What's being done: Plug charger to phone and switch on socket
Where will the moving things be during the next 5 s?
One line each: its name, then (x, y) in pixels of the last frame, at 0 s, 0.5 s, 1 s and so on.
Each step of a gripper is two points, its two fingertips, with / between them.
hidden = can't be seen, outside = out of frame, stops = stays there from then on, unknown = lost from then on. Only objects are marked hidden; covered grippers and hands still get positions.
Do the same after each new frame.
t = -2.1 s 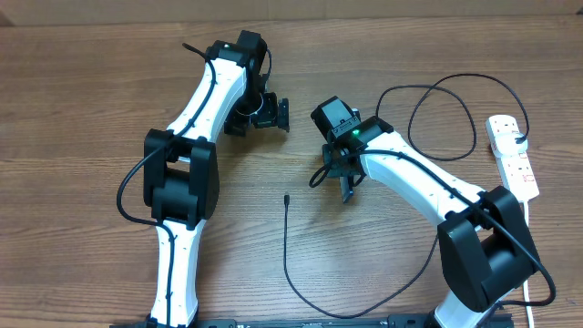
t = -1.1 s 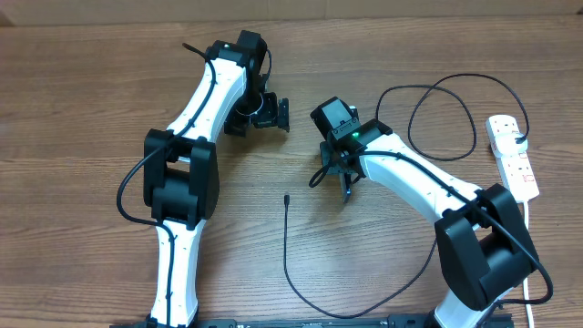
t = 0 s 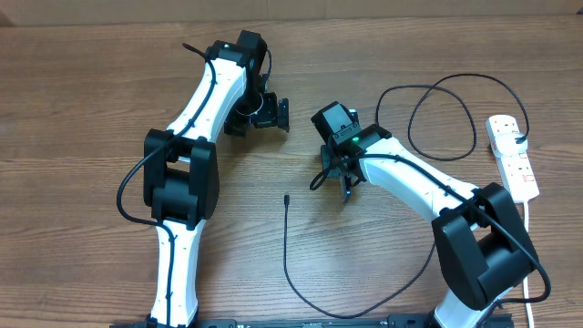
Galaxy smartphone: (349, 159) (340, 144) (331, 130) (325, 114) (322, 97) (312, 99) (312, 89) (314, 90) stops
robot's left gripper: (247, 134)/(285, 128) (250, 125)/(288, 119) (298, 103)/(310, 89) (307, 94)/(311, 79) (308, 88)/(311, 76) (316, 80)/(316, 70) (322, 77)/(322, 76) (316, 73)/(316, 71) (322, 77)/(322, 75) (326, 76)/(326, 73) (322, 73)/(322, 73)
robot's right gripper: (344, 162)/(344, 162) (329, 164)/(329, 164) (330, 135)/(330, 135) (326, 100)/(326, 100) (323, 93)/(323, 93) (312, 92)/(312, 92) (312, 83)/(312, 83) (313, 84)/(321, 95) (305, 96)/(305, 97) (304, 94)/(304, 94) (309, 110)/(323, 125)

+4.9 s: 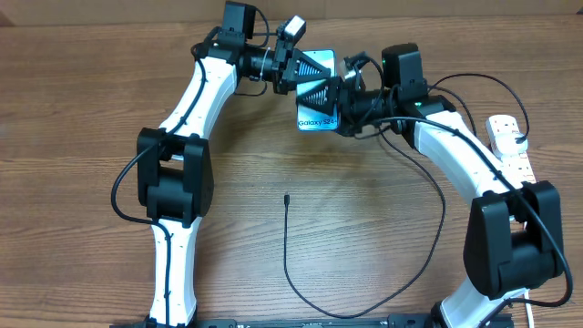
Galaxy smartphone: (317, 90) (295, 105) (271, 119) (256, 125) (251, 125) (249, 123) (249, 121) stops
robot's left gripper: (325, 73)/(325, 73) (301, 100)/(301, 100) (272, 107)/(272, 107) (258, 114)/(258, 114) (255, 114)/(255, 114) (255, 112)/(255, 112) (254, 109)/(255, 109) stops
robot's right gripper: (302, 105)/(316, 120) (316, 135)/(337, 147) (304, 168)/(304, 168) (293, 190)/(302, 191) (289, 203)/(301, 204) (287, 204)/(292, 204) (315, 187)/(315, 187) (311, 181)/(311, 181) (302, 185)/(312, 183) (300, 184)/(313, 181) (310, 182)/(311, 182)

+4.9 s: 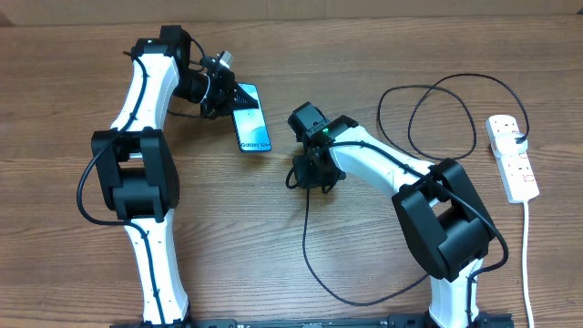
Galaxy smartphone: (251, 118) (251, 118) (264, 89) (269, 93) (275, 97) (282, 100) (285, 101) (285, 101) (286, 101) stops
robot's left gripper: (254, 106)/(254, 105) (256, 103)/(256, 103) (271, 72)/(271, 72) (277, 77)/(277, 77) (283, 80)/(283, 80) (291, 84)/(291, 84) (291, 85)/(291, 84) (291, 84)/(291, 84) (293, 85)/(293, 85) (295, 84)/(295, 84) (299, 85)/(299, 85)
robot's right gripper: (308, 182)/(313, 182) (305, 190)/(305, 190) (292, 172)/(292, 172) (294, 159)/(294, 159) (301, 150)/(301, 150) stops

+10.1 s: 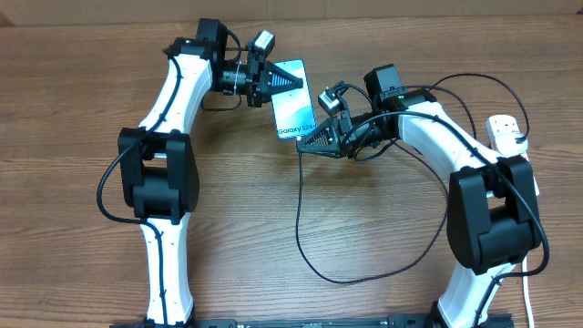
robot's right gripper: (301, 147)/(301, 147) (301, 148)/(301, 148) (302, 146)/(302, 146) (311, 140)/(311, 140) (307, 144)/(307, 144) (296, 154)/(296, 154) (295, 156)/(295, 156) stops

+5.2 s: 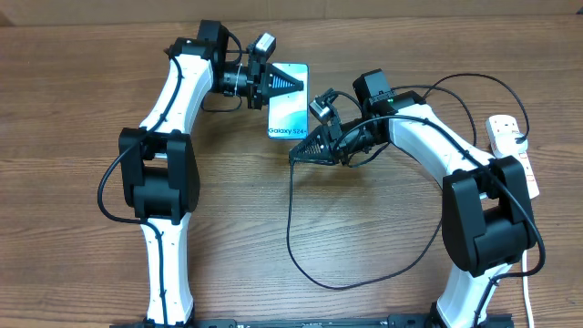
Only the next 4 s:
Galaxy smartphone: (288, 101) (286, 98) (284, 97) (262, 97) (258, 105) (253, 113) stops
black charger cable: (405, 172) (404, 171) (404, 173) (419, 181) (426, 181) stops
robot's left gripper: (302, 87)/(302, 86) (300, 84)/(300, 83) (299, 82)/(299, 82) (269, 82)/(269, 82) (268, 96)/(268, 96) (263, 106)/(263, 106) stops
robot's right gripper: (292, 157)/(292, 157) (288, 151)/(288, 151) (288, 153)/(288, 153) (337, 176)/(337, 176) (358, 169)/(358, 169) (357, 167)/(357, 167) (356, 168)/(357, 168) (351, 168)/(362, 168) (346, 167)/(368, 167)

